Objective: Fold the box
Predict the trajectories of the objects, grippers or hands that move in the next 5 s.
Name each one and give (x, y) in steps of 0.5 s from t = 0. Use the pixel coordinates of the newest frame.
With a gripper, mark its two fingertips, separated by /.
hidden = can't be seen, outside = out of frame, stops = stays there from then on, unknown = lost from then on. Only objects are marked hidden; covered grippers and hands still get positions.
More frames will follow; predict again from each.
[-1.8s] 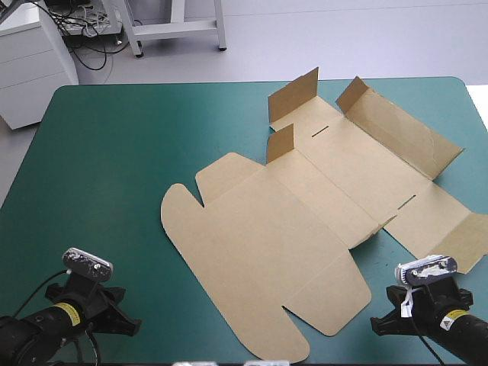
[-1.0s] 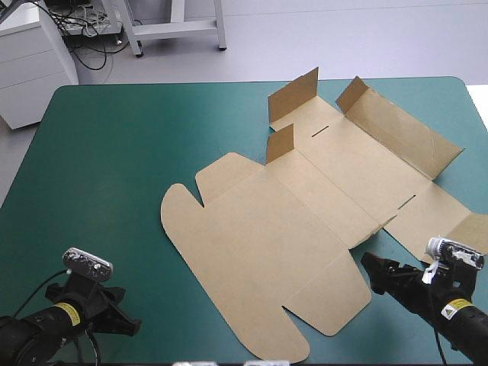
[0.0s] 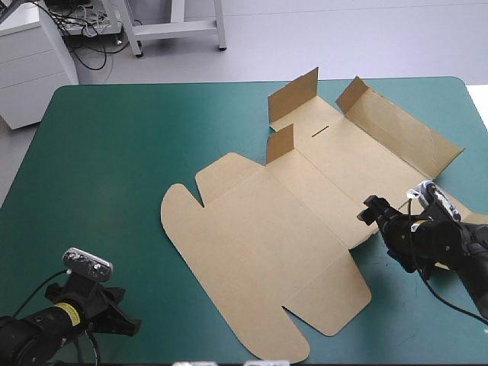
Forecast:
brown cardboard box: (316, 211) (316, 211) (313, 209) (313, 206) (316, 198) (319, 189) (308, 193) (288, 204) (276, 219) (271, 231) (271, 231)
left gripper: (101, 299)/(107, 301) (101, 299)/(107, 301) (101, 299)/(107, 301) (101, 299)/(107, 301) (101, 299)/(107, 301) (101, 299)/(107, 301) (98, 284)/(104, 287) (94, 261)/(100, 264) (85, 248)/(92, 251) (75, 247)/(81, 249) (72, 247)/(79, 249)
right gripper: (363, 221)/(370, 211) (367, 225)/(375, 216) (370, 227)/(376, 221) (374, 219)/(377, 215) (371, 183)/(374, 179) (362, 132)/(365, 127) (341, 120)/(343, 115) (313, 129)/(315, 124) (282, 143)/(283, 139) (259, 160)/(259, 154) (265, 152)/(267, 141)

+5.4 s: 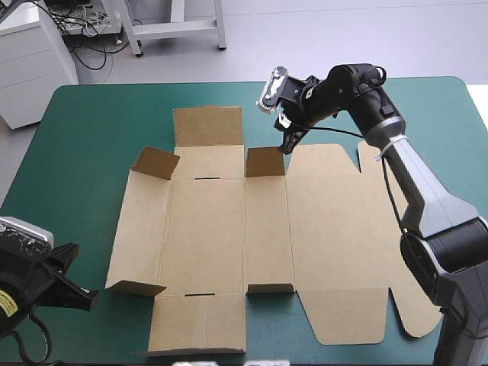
brown cardboard box: (271, 231) (271, 231) (271, 231) (271, 231) (271, 231) (271, 231) (271, 231) (271, 231) (271, 231) (267, 216) (270, 192)
left gripper: (71, 246)/(78, 248) (81, 232)/(88, 235) (92, 218)/(99, 221) (129, 181)/(136, 186) (142, 165)/(146, 171) (127, 177)/(128, 184) (131, 225)/(135, 231) (146, 249)/(154, 251) (148, 248)/(151, 251) (144, 216)/(148, 217) (149, 154)/(154, 156)
right gripper: (277, 126)/(283, 114) (349, 122)/(359, 115) (418, 122)/(433, 118) (427, 178)/(441, 174) (434, 217)/(449, 212) (439, 233)/(454, 229) stops

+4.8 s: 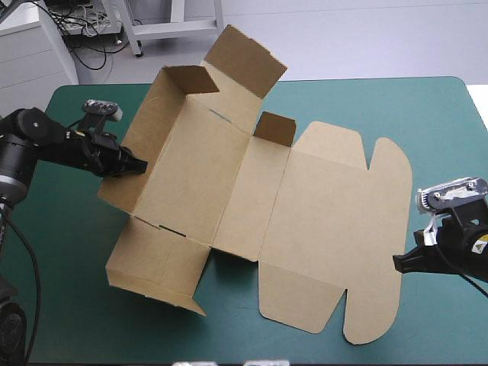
brown cardboard box: (259, 193) (285, 196) (292, 221) (287, 243) (282, 244) (281, 249) (275, 255) (273, 256) (272, 256) (266, 258) (264, 258)
left gripper: (142, 168)/(146, 169) (166, 137)/(170, 141) (207, 133)/(209, 137) (237, 143)/(237, 148) (235, 141)/(236, 146) (239, 143)/(241, 146) (237, 153)/(240, 156) (237, 156)/(240, 159) stops
right gripper: (436, 234)/(451, 230) (437, 236)/(451, 231) (438, 241)/(451, 237) (436, 240)/(449, 235) (431, 230)/(441, 226) (425, 200)/(432, 196) (413, 145)/(418, 139) (392, 126)/(396, 121) (368, 140)/(371, 134) (365, 172)/(367, 167) (345, 200)/(346, 195)

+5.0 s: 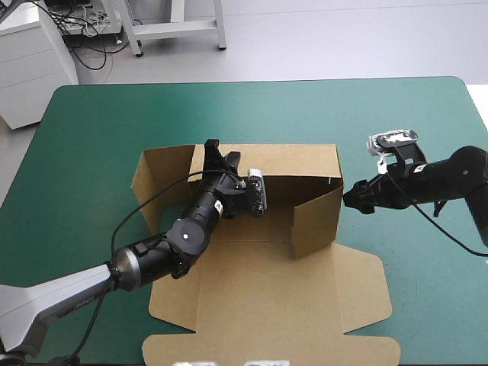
brown cardboard box: (264, 259) (264, 259) (264, 259) (261, 259) (261, 259) (268, 262) (272, 264) (285, 249) (294, 246) (296, 245) (288, 231)
left gripper: (234, 156)/(237, 158) (234, 156)/(237, 158) (234, 156)/(237, 158) (232, 155)/(235, 157) (232, 153)/(234, 161) (245, 158)/(244, 184) (271, 193)/(272, 227) (233, 165)/(251, 198) (121, 129)/(145, 141) (90, 123)/(98, 126) (88, 122)/(95, 124)
right gripper: (344, 202)/(345, 197) (328, 206)/(328, 201) (311, 202)/(330, 206) (317, 199)/(333, 203) (324, 195)/(331, 198) (323, 194)/(330, 196) (323, 194)/(329, 195) (333, 176)/(340, 177) (343, 162)/(350, 162) (343, 163)/(351, 162) (332, 157)/(348, 154)

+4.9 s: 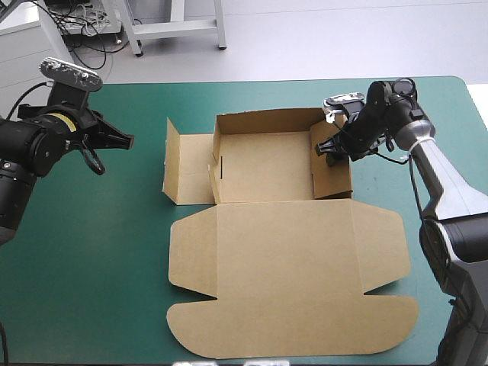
brown cardboard box: (288, 233) (288, 226) (288, 226) (289, 227) (294, 232) (303, 219) (322, 187) (325, 177) stops
left gripper: (88, 122)/(95, 124) (88, 122)/(95, 124) (88, 122)/(95, 124) (88, 123)/(95, 125) (88, 124)/(95, 127) (86, 127)/(92, 129) (82, 132)/(88, 135) (108, 142)/(112, 148) (140, 143)/(143, 150) (167, 138)/(169, 143) (193, 132)/(193, 136)
right gripper: (331, 162)/(348, 159) (335, 131)/(345, 130) (333, 137)/(345, 135) (328, 157)/(349, 153) (334, 160)/(345, 157) (352, 142)/(358, 141) (396, 109)/(402, 108) (410, 97)/(417, 97) (404, 99)/(411, 98) (399, 100)/(406, 100) (393, 100)/(400, 100)

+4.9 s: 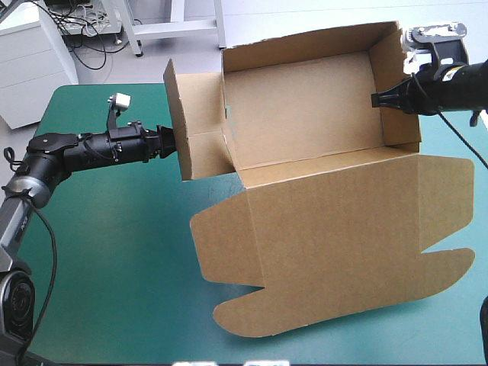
brown cardboard box: (322, 178) (317, 172) (307, 175) (301, 167) (288, 160) (284, 159) (281, 159) (285, 162) (286, 168) (284, 172) (279, 172)
left gripper: (188, 134)/(189, 138) (207, 124)/(208, 129) (212, 109)/(216, 116) (212, 103)/(221, 113) (213, 109)/(234, 111) (205, 109)/(229, 109) (196, 108)/(222, 107) (194, 110)/(215, 110) (197, 113)/(210, 113) (198, 115)/(206, 115) (194, 114)/(201, 114)
right gripper: (396, 101)/(403, 101) (383, 97)/(390, 96) (372, 97)/(379, 96) (365, 94)/(372, 94) (353, 93)/(360, 92) (348, 93)/(355, 93) (345, 94)/(352, 93) (345, 96)/(352, 95) (347, 100)/(353, 100) (345, 104)/(352, 103) (343, 103)/(350, 102)

